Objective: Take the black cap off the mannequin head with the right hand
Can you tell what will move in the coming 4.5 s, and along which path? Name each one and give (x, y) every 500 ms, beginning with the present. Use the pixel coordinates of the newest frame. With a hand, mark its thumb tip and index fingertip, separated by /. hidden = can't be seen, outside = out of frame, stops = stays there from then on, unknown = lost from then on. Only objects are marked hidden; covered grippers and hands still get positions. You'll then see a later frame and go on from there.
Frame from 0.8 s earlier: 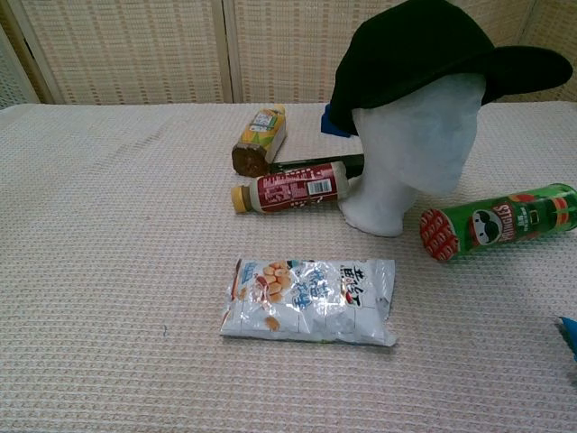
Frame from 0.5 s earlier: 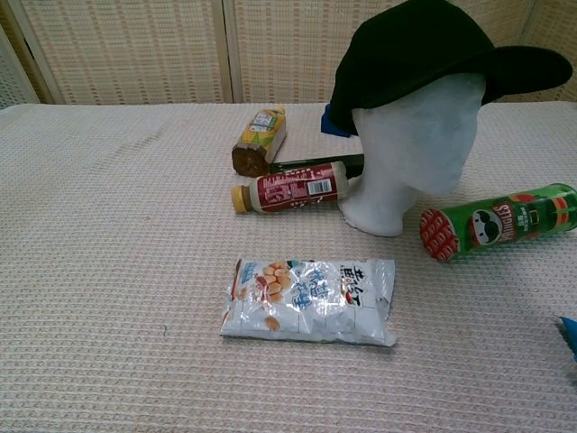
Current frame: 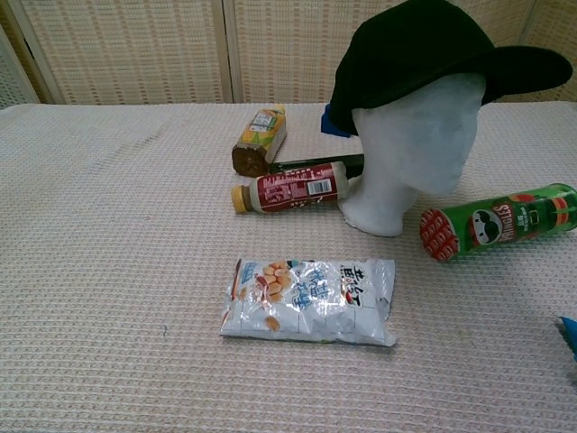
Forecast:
black baseball cap: (436, 61) (436, 61) (436, 61) (436, 57) (439, 43) (457, 11) (521, 28) (541, 94) (531, 144) (528, 149)
right robot hand: outside outside (564, 48)/(541, 14) (519, 65)/(501, 29) (497, 56)/(483, 23) outside outside (575, 122)/(568, 81) (570, 144)/(525, 103) (571, 118)/(524, 95)

